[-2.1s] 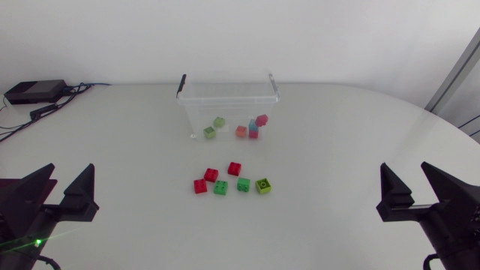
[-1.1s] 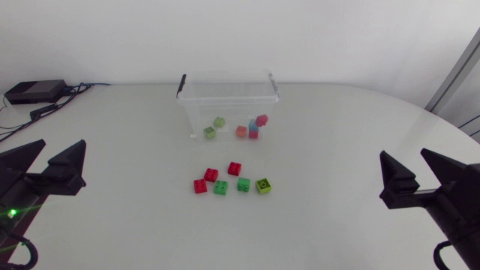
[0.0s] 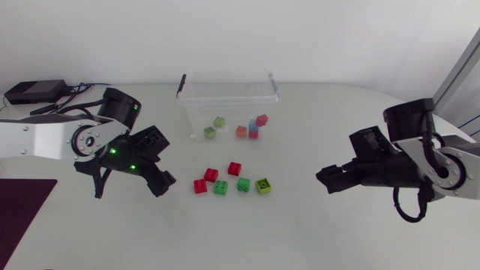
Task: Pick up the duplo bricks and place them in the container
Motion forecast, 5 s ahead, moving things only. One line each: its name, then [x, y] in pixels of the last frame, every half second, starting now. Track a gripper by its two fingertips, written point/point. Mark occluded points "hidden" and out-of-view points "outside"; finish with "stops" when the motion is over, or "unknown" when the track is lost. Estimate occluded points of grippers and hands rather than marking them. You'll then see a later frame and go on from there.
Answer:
red duplo brick: [200, 186] [200, 186] [200, 186] [198, 170] [193, 128] [188, 86] [198, 96] [212, 123] [215, 129] stops
lime duplo brick: [263, 186] [263, 186] [263, 186] [263, 186] hidden hidden hidden [265, 94] hidden hidden [235, 125]
lime duplo brick: [219, 122] [219, 122] [219, 122] [219, 122] [219, 122] [219, 122] [223, 121] [229, 120] [230, 120] [229, 120] [223, 120]
robot's left gripper: [160, 164]/[176, 187] [186, 177]/[193, 203] [199, 176]/[203, 200] [201, 191]/[202, 201] [193, 149]/[195, 159] [186, 73]/[192, 80] [199, 71]/[209, 78] [190, 79]/[210, 93] [196, 130]/[210, 154] [199, 159]/[207, 184] [207, 160]/[210, 187]
robot's right gripper: [313, 181]/[341, 172] [298, 198]/[318, 177] [289, 206]/[307, 184] [271, 200]/[288, 180] [255, 194]/[274, 178] [261, 194]/[270, 186] [266, 177]/[273, 171] [266, 118]/[275, 113] [252, 86]/[261, 82] [236, 84]/[252, 77] [244, 100]/[268, 86]

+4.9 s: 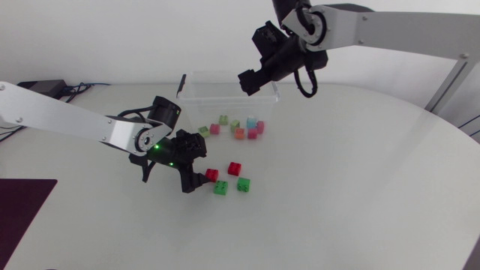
red duplo brick: [211, 175] [211, 175] [210, 174] [205, 139] [203, 80] [202, 73] [211, 119] [213, 122] [214, 125] hidden hidden
green duplo brick: [244, 184] [244, 184] [244, 184] [243, 184] [242, 184] [247, 173] [261, 112] [258, 97] [255, 82] [239, 111] [229, 133]
robot's left gripper: [206, 159]/[210, 185] [214, 167]/[213, 186] [213, 181]/[211, 190] [208, 139]/[208, 149] [204, 78]/[209, 86] [199, 70]/[210, 80] [195, 75]/[216, 91] [212, 134]/[228, 156] [217, 158]/[232, 180] [214, 171]/[231, 193] [206, 180]/[223, 199]
robot's right gripper: [241, 94]/[264, 81] [253, 154]/[275, 137] [244, 196]/[259, 173] [241, 197]/[254, 174] [240, 196]/[246, 187] [247, 182]/[251, 176] [257, 122]/[262, 117] [253, 88]/[259, 84] [249, 83]/[255, 79] [245, 90]/[264, 79] [242, 100]/[266, 85]

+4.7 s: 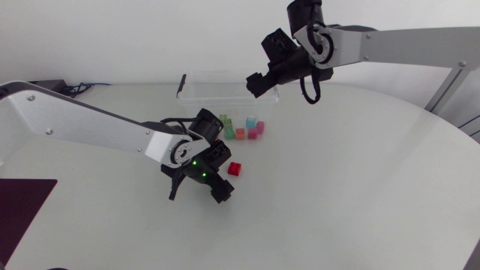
red duplo brick: [235, 169] [235, 169] [235, 169] [235, 169] [235, 169] hidden hidden hidden [243, 167] [247, 124] [250, 82]
green duplo brick: hidden [221, 187] [211, 157] [198, 121] [202, 97] [206, 90] [206, 94] [206, 102] [205, 110] [208, 109] [210, 109]
lime duplo brick: [228, 124] [228, 124] [228, 124] [228, 124] [228, 122] [228, 120] [230, 119] [232, 119] [233, 119] stops
robot's left gripper: [210, 175]/[227, 196] [210, 184]/[221, 196] [210, 177]/[216, 186] [192, 123]/[199, 130] [202, 100]/[208, 106] [205, 93]/[211, 98] [202, 78]/[209, 84] [209, 73]/[215, 78] [198, 75]/[215, 87] [167, 72]/[191, 87] [153, 107]/[178, 124]
robot's right gripper: [245, 91]/[267, 79] [245, 125]/[268, 107] [249, 167]/[265, 146] [235, 180]/[247, 158] [231, 178]/[242, 157] [231, 180]/[240, 161] [233, 177]/[238, 167] [236, 181]/[240, 173] [244, 173]/[248, 165] [249, 132]/[254, 124] [252, 77]/[260, 71]

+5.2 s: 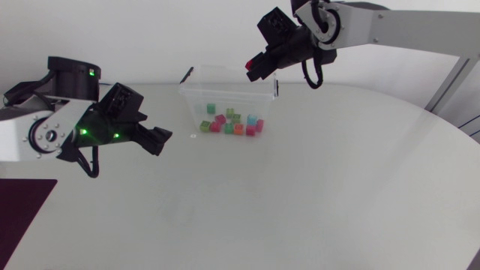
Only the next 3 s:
red duplo brick: [252, 65] [253, 95] [241, 119] stops
robot's left gripper: [148, 120]/[174, 139] [134, 120]/[164, 140] [104, 120]/[140, 139] [69, 122]/[112, 136] [31, 134]/[82, 142] [45, 152]/[92, 157] [60, 166]/[102, 169]
robot's right gripper: [250, 73]/[258, 67] [241, 86]/[257, 75] [272, 64]/[301, 47] [319, 89]/[358, 70] [377, 114]/[431, 99] [381, 145]/[431, 138] [375, 168]/[417, 166]

